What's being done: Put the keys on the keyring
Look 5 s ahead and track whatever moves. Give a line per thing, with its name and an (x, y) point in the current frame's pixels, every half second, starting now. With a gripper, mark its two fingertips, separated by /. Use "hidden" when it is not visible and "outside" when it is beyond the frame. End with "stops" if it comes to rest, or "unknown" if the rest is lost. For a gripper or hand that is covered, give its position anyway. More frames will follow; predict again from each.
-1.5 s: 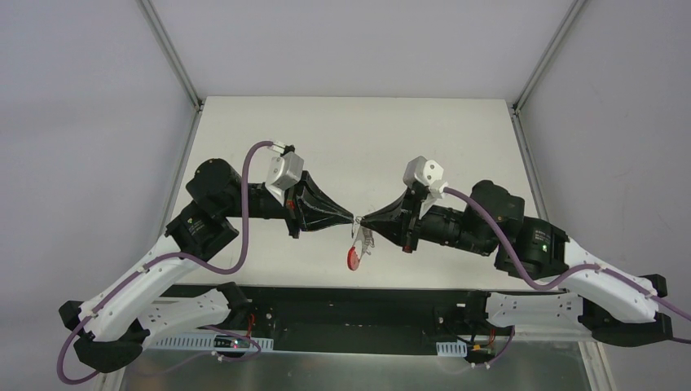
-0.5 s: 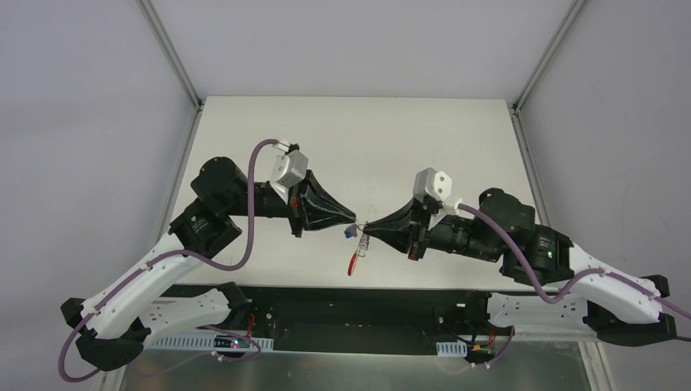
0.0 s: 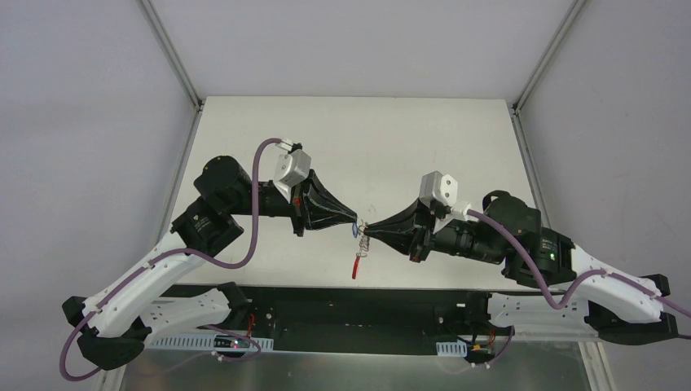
metal keyring holder with red handle: (362, 248) (361, 237) (361, 225) (360, 217) (360, 227) (366, 227) (389, 224) (396, 241) (409, 245) (412, 246) (400, 259)
key with blue tag: (356, 228) (354, 226) (351, 225) (349, 222) (349, 215) (349, 217) (352, 211) (361, 220) (371, 236) (382, 243) (382, 243)
robot's left gripper: (358, 216)/(358, 217) (355, 215)/(355, 217) (348, 210)/(348, 211) (349, 207)/(349, 208) (349, 207)/(349, 208) (349, 205)/(349, 206) (357, 198)/(357, 199) (363, 214)/(364, 214) (369, 228)/(371, 230) (367, 214)/(374, 220) (369, 201)/(374, 212)
robot's right gripper: (364, 228)/(364, 228) (367, 215)/(367, 215) (371, 197)/(371, 197) (363, 200)/(363, 200) (362, 209)/(362, 209) (364, 212)/(364, 212) (399, 202)/(399, 201) (409, 222)/(409, 222) (414, 223)/(414, 223) (415, 224)/(415, 224) (407, 238)/(407, 238)

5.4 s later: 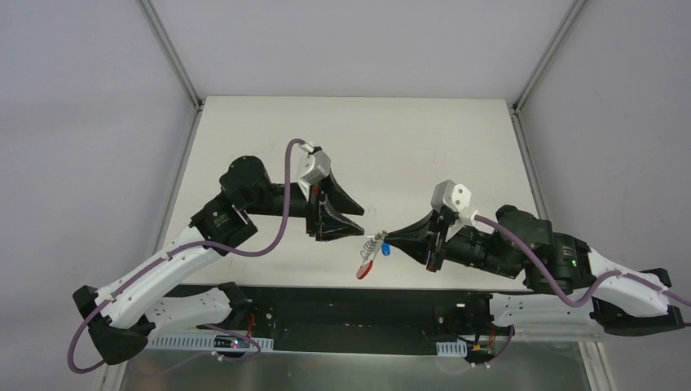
metal keyring holder with red handle: (370, 254) (370, 255) (358, 248) (354, 252) (354, 255) (354, 256) (353, 254) (357, 255) (355, 258) (350, 264) (341, 270)
robot's left gripper: (366, 212)/(365, 229) (356, 215)/(350, 238) (352, 220)/(346, 240) (350, 222)/(345, 239) (349, 227)/(346, 235) (350, 231)/(350, 232) (355, 230)/(354, 231) (357, 229)/(357, 231) (353, 237)/(353, 239) (348, 243)/(347, 244) (340, 248)/(339, 249)
robot's right gripper: (384, 236)/(384, 236) (361, 231)/(361, 231) (357, 222)/(357, 222) (351, 224)/(351, 224) (349, 226)/(349, 226) (350, 228)/(350, 228) (357, 235)/(358, 231) (367, 247)/(371, 230) (385, 235)/(393, 218) (390, 209)/(403, 203) (380, 225)/(389, 224)

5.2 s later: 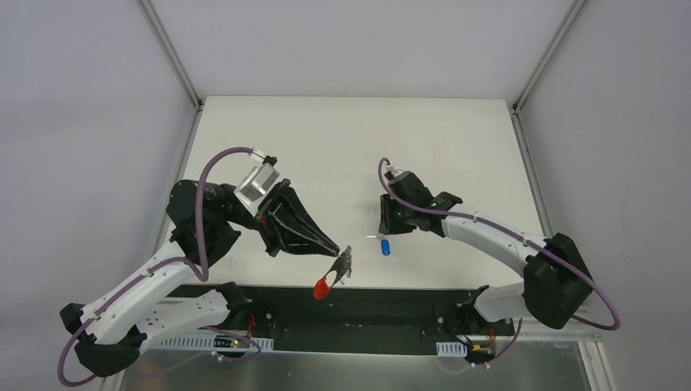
key with blue tag: (382, 243) (382, 243) (383, 243) (387, 242) (390, 227) (392, 245) (394, 258) stops
robot's right gripper: (381, 230)/(388, 229) (380, 232)/(387, 231) (381, 235)/(387, 234) (385, 236)/(385, 236) (392, 218)/(392, 218) (391, 247)/(391, 247) (384, 244)/(392, 242) (386, 252)/(394, 250) stops

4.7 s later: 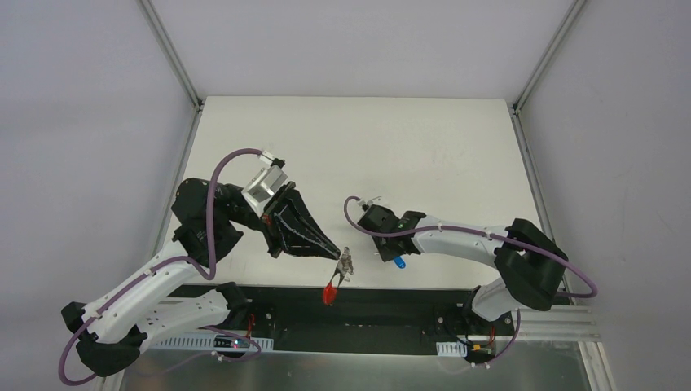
metal keyring holder with red handle: (339, 274) (340, 275) (341, 275) (339, 276) (339, 277) (339, 277) (342, 274) (345, 272) (350, 267) (356, 261) (357, 258)
key with blue tag: (394, 258) (394, 258) (396, 258) (389, 242) (392, 237) (390, 235) (376, 237) (369, 239) stops
robot's left gripper: (339, 253)/(338, 254) (339, 254)/(339, 255) (339, 254)/(339, 255) (338, 254)/(338, 256) (338, 255)/(337, 256) (338, 255)/(337, 256) (342, 253)/(341, 255) (344, 252)/(343, 253) (351, 245)/(350, 246) (355, 242)/(354, 243) (356, 239)/(355, 240)
robot's right gripper: (387, 254)/(391, 252) (388, 252)/(391, 251) (391, 250)/(391, 250) (390, 236)/(390, 236) (394, 225)/(394, 225) (388, 228)/(388, 228) (380, 229)/(380, 229) (372, 229)/(372, 229) (368, 229)/(368, 229) (367, 230)/(367, 230) (370, 234)/(370, 234)

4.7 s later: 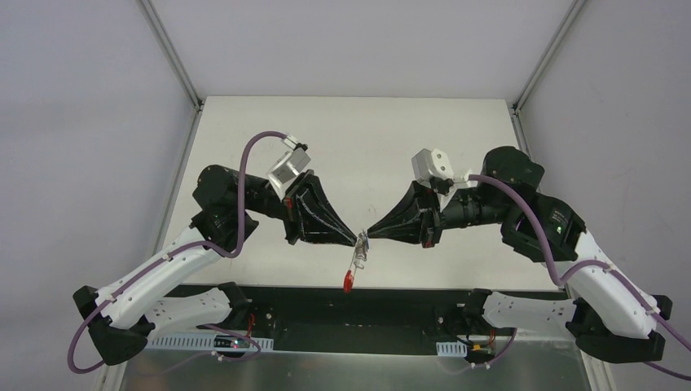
metal keyring holder with red handle: (357, 258) (357, 259) (357, 259) (357, 258) (355, 259) (357, 254) (358, 242) (352, 238) (348, 238) (344, 234) (343, 234)
key with blue tag: (365, 240) (366, 243) (368, 246) (369, 249) (368, 251) (365, 246) (364, 236) (361, 227) (356, 224) stops
robot's left gripper: (356, 239)/(355, 241) (357, 239)/(356, 240) (358, 236)/(357, 237) (359, 235)/(358, 236) (359, 233)/(359, 234) (361, 230)/(360, 231) (358, 219)/(357, 221) (349, 210)/(349, 211) (349, 206)/(349, 208) stops
robot's right gripper: (368, 232)/(368, 232) (372, 236)/(372, 236) (372, 239)/(372, 238) (372, 245)/(372, 245) (372, 252)/(371, 243) (381, 238)/(380, 223) (370, 217)/(372, 208) (364, 215)/(364, 207) (354, 213)/(354, 207) stops

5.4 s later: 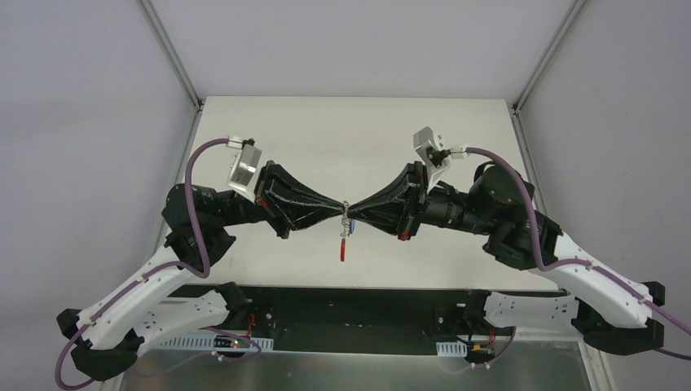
metal keyring holder with red handle: (344, 229) (358, 253) (365, 273) (355, 272) (356, 261) (353, 262) (353, 266) (354, 261) (348, 254) (341, 240) (331, 230)
key with blue tag: (352, 224) (367, 246) (377, 264) (368, 261) (365, 252) (363, 251) (366, 253) (361, 251) (355, 241) (347, 226) (335, 215)
robot's left gripper: (345, 204)/(344, 206) (346, 211)/(345, 224) (359, 224)/(356, 236) (359, 233)/(355, 244) (357, 238)/(354, 247) (356, 240)/(354, 246) (358, 241)/(358, 242) (356, 238)/(355, 239) (352, 230)/(352, 231) (341, 220)/(340, 221) (327, 203)/(327, 205)
robot's right gripper: (348, 211)/(348, 211) (362, 233)/(362, 232) (370, 255)/(370, 255) (361, 252)/(361, 252) (359, 241)/(359, 241) (357, 241)/(357, 240) (359, 243)/(359, 243) (361, 248)/(362, 238) (372, 243)/(373, 227) (361, 233)/(363, 215) (348, 217)/(350, 199)

